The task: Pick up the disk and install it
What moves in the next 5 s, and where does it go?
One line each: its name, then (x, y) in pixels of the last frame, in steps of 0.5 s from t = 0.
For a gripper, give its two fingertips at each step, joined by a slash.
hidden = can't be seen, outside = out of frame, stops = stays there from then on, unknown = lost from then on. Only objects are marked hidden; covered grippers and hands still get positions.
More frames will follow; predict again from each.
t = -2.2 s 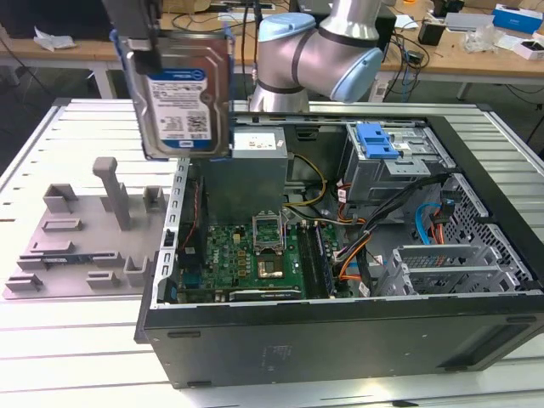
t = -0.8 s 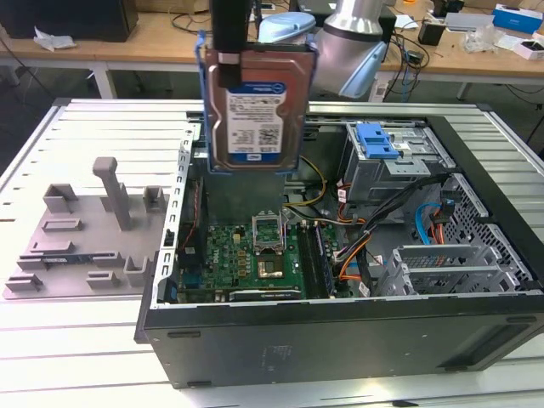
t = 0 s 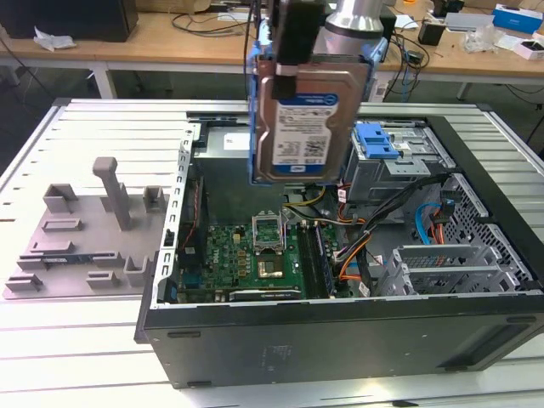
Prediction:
hard disk in blue caddy: (307, 118) (332, 126) (358, 135) (383, 143) (394, 148) stops
gripper: (274, 81)/(276, 94) (301, 87)/(305, 101) (339, 98)/(345, 114) (358, 105)/(366, 121) (367, 109)/(376, 125) stops

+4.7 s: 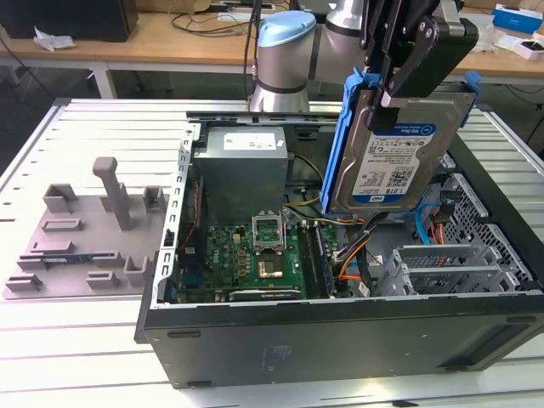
hard disk in blue caddy: (394, 148) (397, 152) (401, 160) (405, 163) (408, 166) (411, 169) (415, 172) (427, 175) (439, 177) (449, 179) (458, 181)
gripper: (368, 109)/(376, 125) (370, 113)/(379, 130) (373, 121)/(382, 139) (373, 125)/(382, 144) (373, 128)/(383, 147) (378, 130)/(387, 149) (386, 133)/(396, 152) (399, 137)/(409, 156) (410, 139)/(421, 159) (422, 140)/(435, 160) (436, 142)/(450, 162)

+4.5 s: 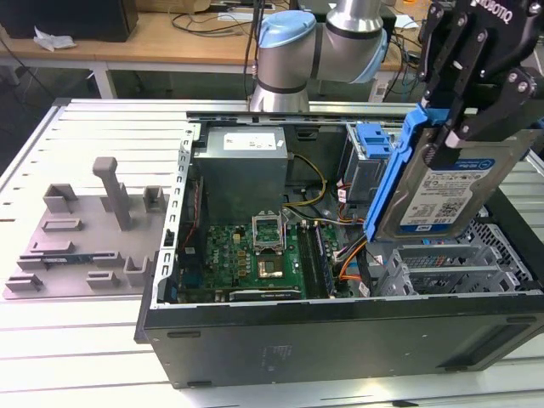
hard disk in blue caddy: (449, 179) (458, 181) (468, 182) (474, 184) (479, 187) (483, 190) (487, 192) (488, 194) (488, 196) (487, 198) (485, 202)
gripper: (422, 140)/(435, 160) (436, 142)/(450, 162) (447, 143)/(461, 163) (457, 145)/(471, 166) (464, 150)/(479, 170) (468, 155)/(483, 175) (468, 155)/(483, 176) (468, 157)/(483, 177) (468, 159)/(483, 179) (467, 161)/(482, 182) (466, 166)/(480, 186)

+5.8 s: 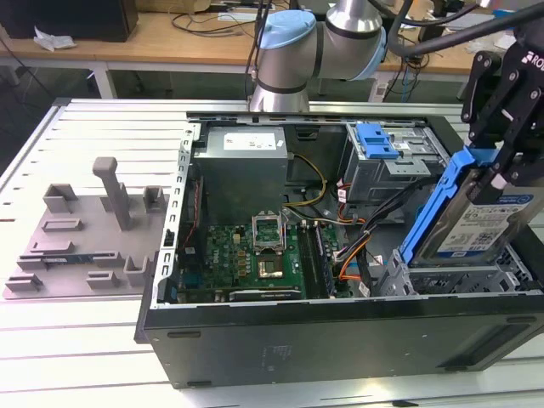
hard disk in blue caddy: (480, 210) (476, 218) (471, 227) (466, 236) (461, 245) (449, 259) (438, 272) stops
gripper: (463, 177)/(477, 198) (461, 184)/(475, 205) (459, 195)/(472, 216) (456, 205)/(469, 227) (450, 211)/(468, 243) (447, 211)/(468, 248) (445, 205)/(471, 252) (444, 202)/(474, 254) stops

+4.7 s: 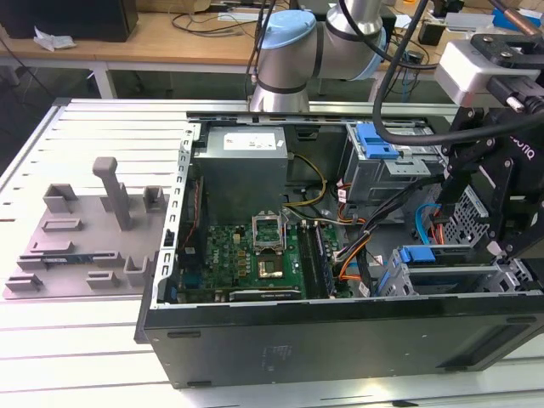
gripper: (444, 202)/(474, 254) (440, 195)/(469, 244) (439, 192)/(470, 233) (451, 203)/(473, 232) (449, 206)/(469, 234) (448, 203)/(469, 227) (438, 182)/(456, 202) (450, 173)/(470, 191) (476, 177)/(498, 193) (473, 180)/(493, 196) (466, 172)/(486, 185)

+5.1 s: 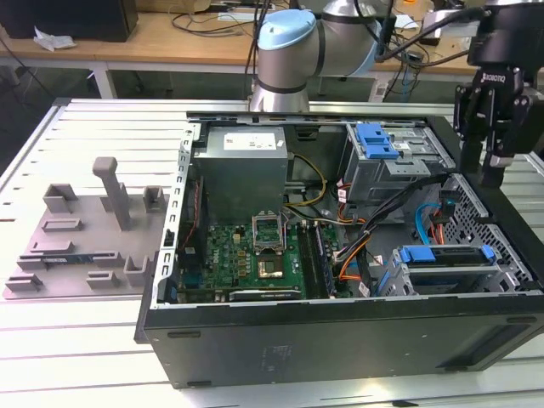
gripper: (466, 171)/(486, 184) (460, 177)/(478, 189) (455, 174)/(472, 183) (452, 174)/(468, 181) (451, 180)/(464, 185) (449, 184)/(462, 188) (447, 187)/(460, 191) stops

